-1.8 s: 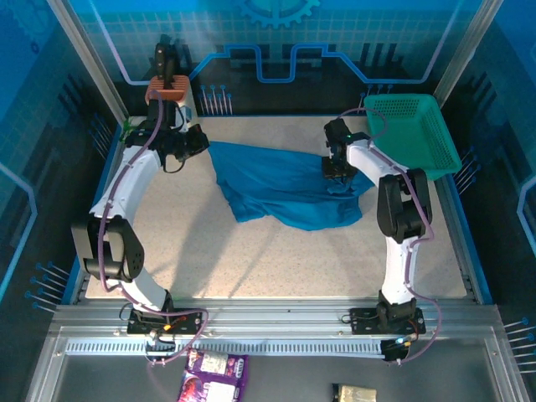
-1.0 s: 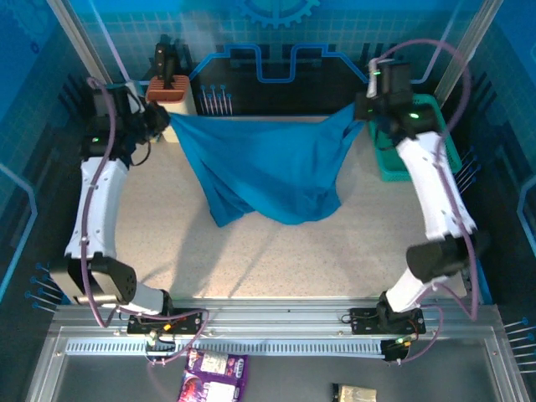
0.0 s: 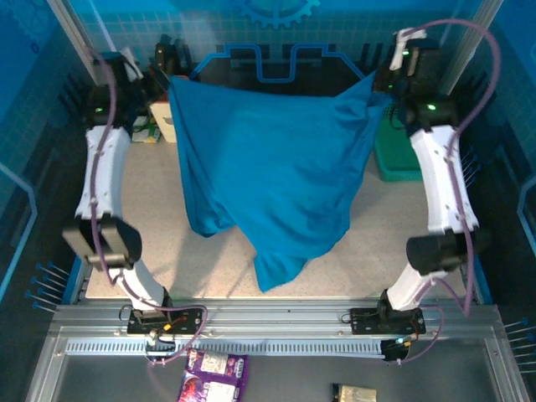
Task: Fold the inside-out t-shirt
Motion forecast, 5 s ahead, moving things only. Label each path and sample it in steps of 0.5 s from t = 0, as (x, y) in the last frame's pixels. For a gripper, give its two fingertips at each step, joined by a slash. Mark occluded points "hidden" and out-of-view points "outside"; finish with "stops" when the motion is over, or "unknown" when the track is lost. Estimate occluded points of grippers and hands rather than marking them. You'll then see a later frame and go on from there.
blue t-shirt: (272, 169) (278, 178) (284, 187) (285, 189) (285, 189) (285, 189) (285, 189) (285, 189) (286, 188) (295, 178) (293, 180)
robot's left gripper: (164, 79)/(165, 78) (201, 116)/(211, 111) (206, 196)/(216, 193) (214, 227)/(224, 225) (214, 229)/(224, 227) (215, 234)/(224, 231) (212, 219)/(221, 217) (208, 223)/(214, 222) (211, 220)/(211, 220) (188, 198)/(188, 198) (187, 202)/(188, 202)
robot's right gripper: (388, 66)/(389, 66) (347, 106)/(358, 106) (334, 173)/(347, 174) (339, 224)/(353, 225) (340, 236)/(354, 239) (336, 238)/(349, 241) (335, 230)/(349, 234) (340, 226)/(353, 230) (345, 220)/(346, 220) (372, 178)/(378, 181) (337, 236)/(348, 237)

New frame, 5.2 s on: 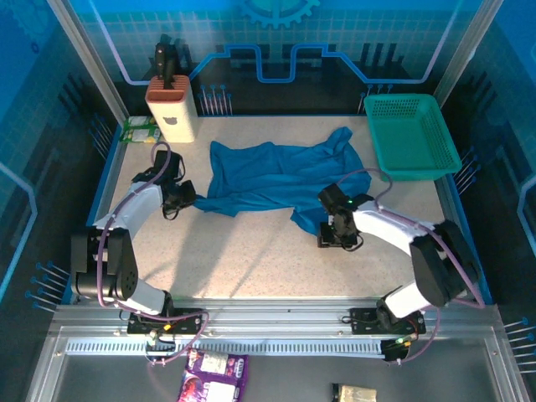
blue t-shirt: (293, 180) (293, 180) (286, 178) (286, 189) (286, 191) (286, 191) (286, 191) (290, 178) (299, 152) (309, 134) (305, 118)
robot's left gripper: (188, 202)/(188, 202) (188, 201)/(188, 201) (183, 197)/(183, 197) (183, 197)/(183, 197) (183, 200)/(184, 200) (184, 203)/(184, 202) (183, 202)/(184, 202) (181, 179)/(181, 179) (108, 53)/(109, 53) (150, 100)/(151, 100) (128, 82)/(128, 82)
robot's right gripper: (324, 244)/(337, 245) (320, 239)/(329, 239) (344, 220)/(345, 220) (332, 185)/(340, 185) (321, 190)/(336, 195) (315, 186)/(329, 182) (330, 180)/(331, 180) (370, 121)/(371, 121) (445, 64)/(446, 64) (493, 46)/(494, 46) (474, 63)/(475, 64)

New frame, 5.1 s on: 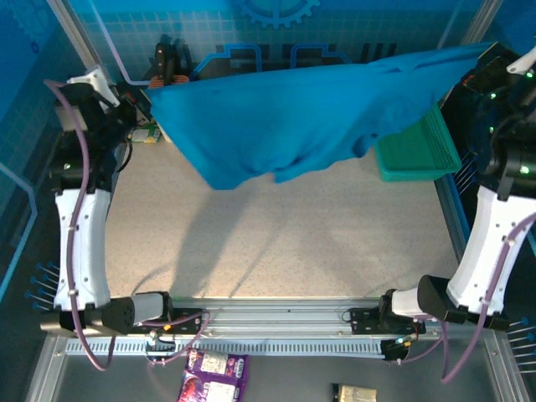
blue t-shirt: (303, 113) (293, 132) (301, 152) (296, 118) (297, 83) (290, 133) (282, 190) (283, 191) (283, 194) (283, 196) (286, 209)
robot's left gripper: (140, 95)/(141, 95) (116, 89)/(116, 88) (110, 79)/(111, 79) (164, 68)/(164, 68) (149, 32)/(149, 31) (187, 197)/(187, 197) (180, 225)/(186, 219) (199, 217)/(203, 214) (201, 223)/(204, 222) (176, 229)/(183, 222) (181, 232)/(187, 227)
robot's right gripper: (497, 48)/(497, 49) (492, 58)/(493, 59) (521, 38)/(522, 38) (429, 35)/(430, 35) (447, 15)/(447, 16) (368, 191)/(369, 191) (365, 236)/(373, 242) (335, 245)/(346, 246) (320, 259)/(332, 256) (333, 251)/(334, 250) (327, 291)/(339, 290)

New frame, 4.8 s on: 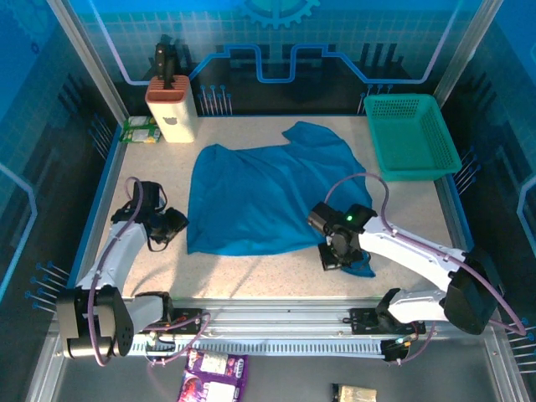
blue t-shirt: (283, 198) (286, 209) (286, 209) (293, 212) stops
robot's left gripper: (178, 230)/(184, 224) (190, 235)/(198, 230) (192, 239)/(195, 239) (192, 246)/(192, 246) (193, 242)/(200, 236) (212, 173)/(221, 166) (222, 162)/(231, 155) (223, 164)/(232, 158) (224, 164)/(231, 160) (226, 154)/(226, 153) (212, 148)/(212, 148)
robot's right gripper: (335, 265)/(335, 265) (321, 260)/(335, 262) (336, 242)/(351, 249) (362, 237)/(375, 251) (363, 229)/(377, 241) (332, 225)/(347, 232) (327, 226)/(343, 232) (327, 225)/(343, 232) (328, 227)/(344, 233) (329, 227)/(346, 233) (342, 200)/(360, 207)

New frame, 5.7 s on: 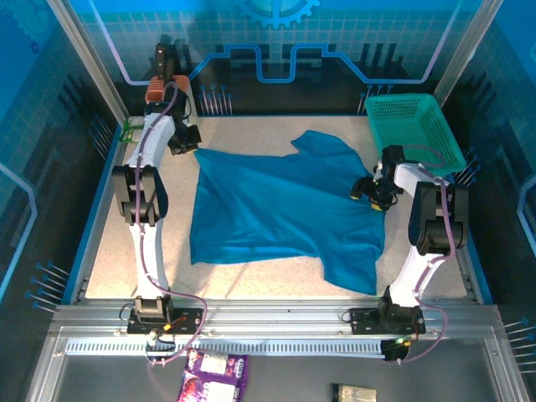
robot's left gripper: (192, 151)/(192, 150) (188, 160)/(197, 157) (190, 210)/(199, 207) (203, 230)/(206, 229) (194, 231)/(194, 230) (184, 246)/(184, 246) (191, 196)/(197, 192) (198, 192)/(204, 190) (204, 196)/(207, 195) (197, 188)/(197, 188) (189, 202)/(190, 202)
robot's right gripper: (354, 198)/(371, 206) (350, 198)/(367, 205) (342, 205)/(360, 212) (342, 217)/(359, 223) (346, 216)/(363, 224) (347, 216)/(364, 225) (341, 204)/(360, 210) (333, 199)/(351, 205) (333, 207)/(351, 212) stops

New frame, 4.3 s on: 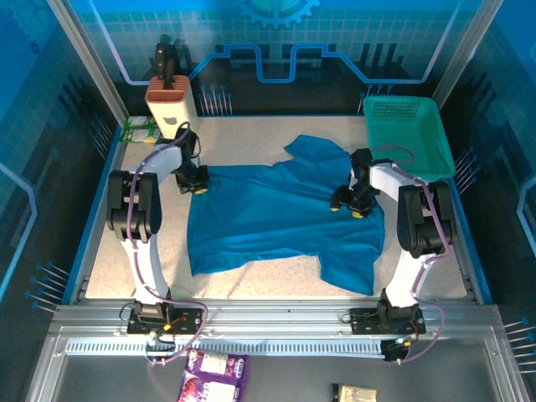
blue t-shirt: (292, 213) (290, 213) (288, 213) (288, 213) (289, 210) (293, 204) (294, 202) (293, 199) stops
robot's left gripper: (203, 191)/(203, 191) (191, 197)/(191, 197) (186, 184)/(191, 183) (215, 223)/(217, 223) (209, 254)/(212, 253) (204, 237)/(209, 235) (218, 161)/(221, 160) (215, 155)/(219, 153) (214, 148)/(218, 145) (213, 143)/(219, 139) (196, 251)/(205, 248)
robot's right gripper: (335, 210)/(353, 215) (336, 209)/(353, 215) (331, 176)/(348, 181) (301, 148)/(313, 153) (307, 141)/(318, 149) (313, 134)/(323, 143) (315, 127)/(327, 135) (320, 154)/(333, 161) (321, 149)/(335, 155) (324, 165)/(340, 170) (345, 243)/(362, 248)

